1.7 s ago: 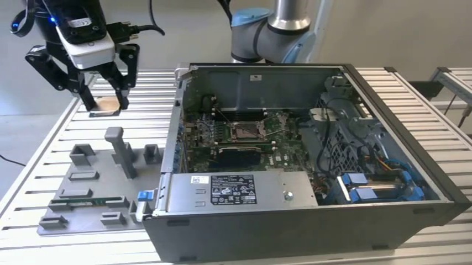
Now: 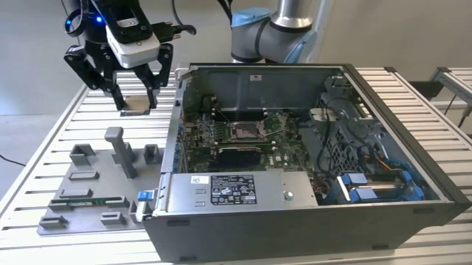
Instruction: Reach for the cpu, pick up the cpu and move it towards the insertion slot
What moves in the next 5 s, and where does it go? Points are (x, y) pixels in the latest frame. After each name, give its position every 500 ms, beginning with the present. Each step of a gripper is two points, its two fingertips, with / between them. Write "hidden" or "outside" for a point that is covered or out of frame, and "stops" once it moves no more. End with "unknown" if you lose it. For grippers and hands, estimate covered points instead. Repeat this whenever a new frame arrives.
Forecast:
square metallic CPU: (136, 105) (145, 105) (153, 105) (160, 105) (169, 104) (176, 104) (183, 104) (189, 104) (195, 103) (204, 103) (216, 103)
black two-finger gripper: (121, 108)/(153, 107) (130, 108)/(162, 107) (139, 108)/(170, 107) (145, 108)/(177, 107) (153, 107)/(185, 106) (161, 107)/(192, 106) (167, 107)/(199, 106) (173, 107)/(204, 106) (179, 107)/(211, 106) (189, 107)/(220, 106) (201, 107)/(232, 105)

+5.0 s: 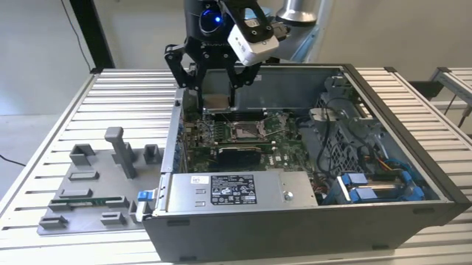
square metallic CPU: (216, 103) (228, 103) (236, 102) (241, 102) (247, 102) (251, 101) (254, 101) (258, 101) (262, 100) (266, 100) (269, 100)
black two-finger gripper: (201, 107)/(232, 105) (213, 106)/(243, 105) (221, 106)/(251, 105) (226, 105)/(256, 104) (231, 105)/(261, 104) (235, 104)/(265, 104) (239, 104)/(269, 103) (243, 104)/(272, 103) (247, 104)/(276, 102) (251, 104)/(279, 102) (254, 103)/(283, 102)

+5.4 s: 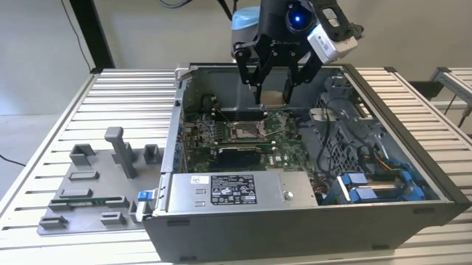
square metallic CPU: (272, 100) (272, 100) (272, 100) (272, 99) (271, 98) (269, 95) (268, 93) (267, 91) (265, 89) (265, 88) (264, 86)
black two-finger gripper: (257, 103)/(286, 102) (257, 103)/(286, 102) (257, 103)/(286, 102) (257, 102)/(286, 102) (256, 101)/(285, 100) (255, 98)/(283, 97) (253, 96)/(281, 95) (252, 95)/(280, 94) (251, 93)/(279, 92) (251, 91)/(278, 91) (250, 89)/(277, 89)

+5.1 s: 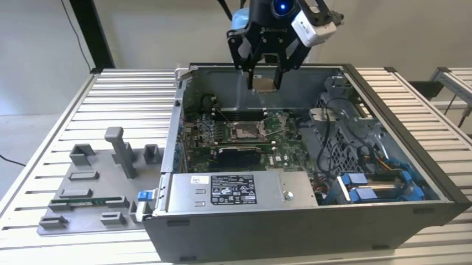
square metallic CPU: (264, 85) (263, 84) (262, 82) (262, 80) (261, 78) (260, 76) (260, 75) (259, 74) stops
black two-finger gripper: (250, 88)/(277, 88) (249, 87)/(276, 86) (249, 85)/(275, 85) (248, 83)/(274, 83) (248, 82)/(273, 81) (247, 80)/(273, 80) (246, 78)/(272, 78) (246, 77)/(272, 77) (246, 75)/(271, 75) stops

